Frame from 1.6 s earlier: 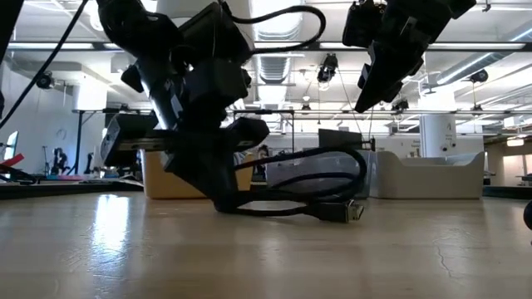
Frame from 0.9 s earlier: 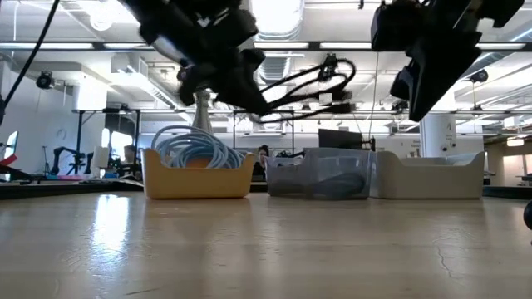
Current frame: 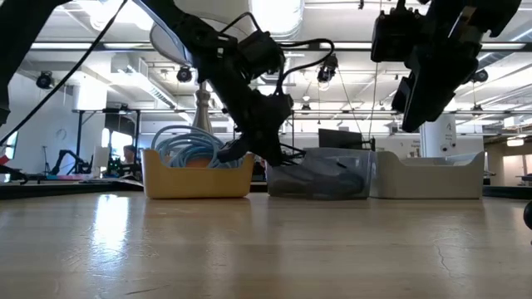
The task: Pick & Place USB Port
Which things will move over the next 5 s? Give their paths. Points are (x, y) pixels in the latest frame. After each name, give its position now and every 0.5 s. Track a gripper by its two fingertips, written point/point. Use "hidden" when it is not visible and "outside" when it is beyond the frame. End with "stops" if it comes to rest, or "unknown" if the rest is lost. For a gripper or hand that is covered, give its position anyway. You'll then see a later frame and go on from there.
coiled black cable: (529, 216) (529, 216) (529, 216) (529, 216) (529, 216) (528, 217) (507, 213) (444, 183) (360, 140) (326, 130) (322, 158)
robot's left gripper: (279, 160)/(277, 163) (276, 149)/(272, 157) (282, 130)/(280, 134) (265, 106)/(263, 109) (262, 104)/(259, 103) (263, 100)/(259, 98) (263, 100)/(259, 99) (255, 55)/(250, 52) (240, 40)/(234, 37) (228, 79)/(222, 76) (224, 90)/(217, 88)
robot's right gripper: (411, 124)/(408, 129) (391, 111)/(390, 116) (345, 95)/(345, 99) (355, 93)/(352, 103) outside/(494, 122) outside outside (398, 142)/(393, 143) (326, 95)/(329, 95) (314, 137)/(317, 138) (310, 138)/(317, 141)

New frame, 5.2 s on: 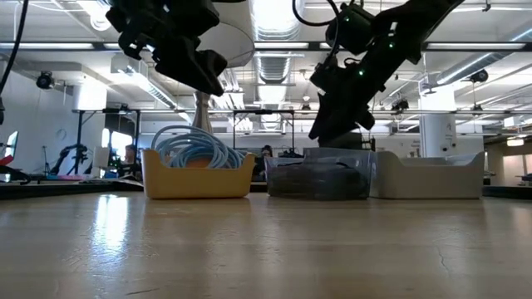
coiled white cable: hidden hidden hidden hidden hidden (517, 198) (492, 164) (432, 121) (409, 124) (416, 153) (414, 169)
robot's left gripper: (222, 95)/(215, 92) (227, 91)/(221, 89) (231, 88)/(225, 85) (233, 86)/(227, 83) (238, 81)/(233, 78) stops
robot's right gripper: (310, 138)/(318, 143) (376, 127)/(386, 136) outside outside outside outside (498, 157)/(499, 158) (410, 99)/(411, 100) (382, 119)/(384, 119) (392, 156)/(395, 155) (387, 175)/(393, 171)

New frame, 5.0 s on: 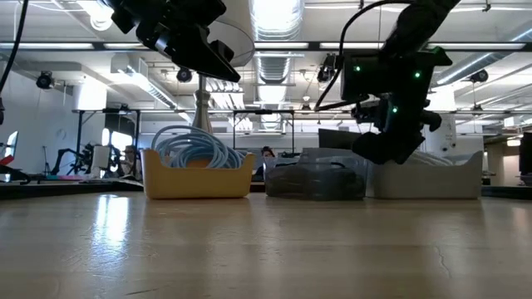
coiled white cable: hidden hidden hidden hidden hidden hidden hidden (48, 195) (126, 171) (197, 126) (224, 101)
robot's left gripper: (239, 80)/(234, 77) (238, 81)/(233, 78) (211, 97)/(204, 92) (117, 113)/(104, 104) (4, 162)/outside outside outside (59, 196)/(40, 205) (140, 177)/(138, 179) (207, 106)/(208, 108) (218, 81)/(219, 83)
robot's right gripper: (387, 175)/(393, 171) (369, 154)/(379, 150) (365, 151)/(375, 148) (368, 148)/(376, 145) (384, 159)/(390, 158) (386, 159)/(390, 158) (385, 159)/(389, 158) (377, 156)/(381, 156) (303, 111)/(308, 116) (285, 89)/(290, 96) (283, 81)/(286, 88)

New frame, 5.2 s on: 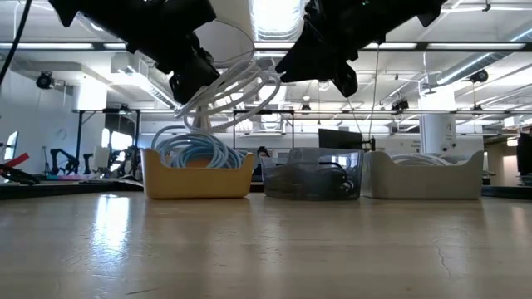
coiled white cable: (229, 96) (235, 76) (236, 83) (252, 83) (267, 82) (312, 82) (379, 82) (401, 111) (399, 130) (394, 145) (411, 163)
robot's left gripper: (220, 78)/(221, 80) (228, 64)/(229, 65) (228, 72)/(229, 74) (241, 59)/(242, 61) (245, 60)/(246, 62) (247, 60)/(250, 64) (243, 70)/(248, 77) (241, 74)/(247, 81) stops
robot's right gripper: (278, 72)/(281, 79) (272, 61)/(276, 71) (267, 49)/(272, 60) (266, 44)/(270, 56) (273, 61)/(273, 62) (309, 45)/(309, 45) (386, 55)/(386, 55) (402, 90)/(402, 90) (392, 107)/(392, 107) (395, 112)/(398, 115) (405, 118)/(409, 120)

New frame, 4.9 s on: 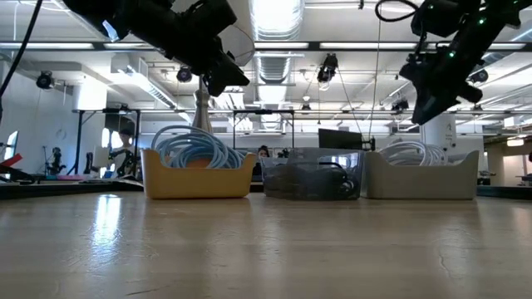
robot's left gripper: (241, 74)/(246, 81) (240, 69)/(247, 74) (218, 65)/(219, 64) (184, 66)/(184, 62) (159, 69)/(158, 63) (143, 82)/(140, 76) (140, 83)/(136, 77) stops
robot's right gripper: (415, 124)/(419, 125) (370, 87)/(372, 90) (371, 96)/(373, 99) (374, 82)/(374, 86) (389, 71)/(388, 74) (398, 82)/(397, 84) (399, 87)/(397, 89) stops

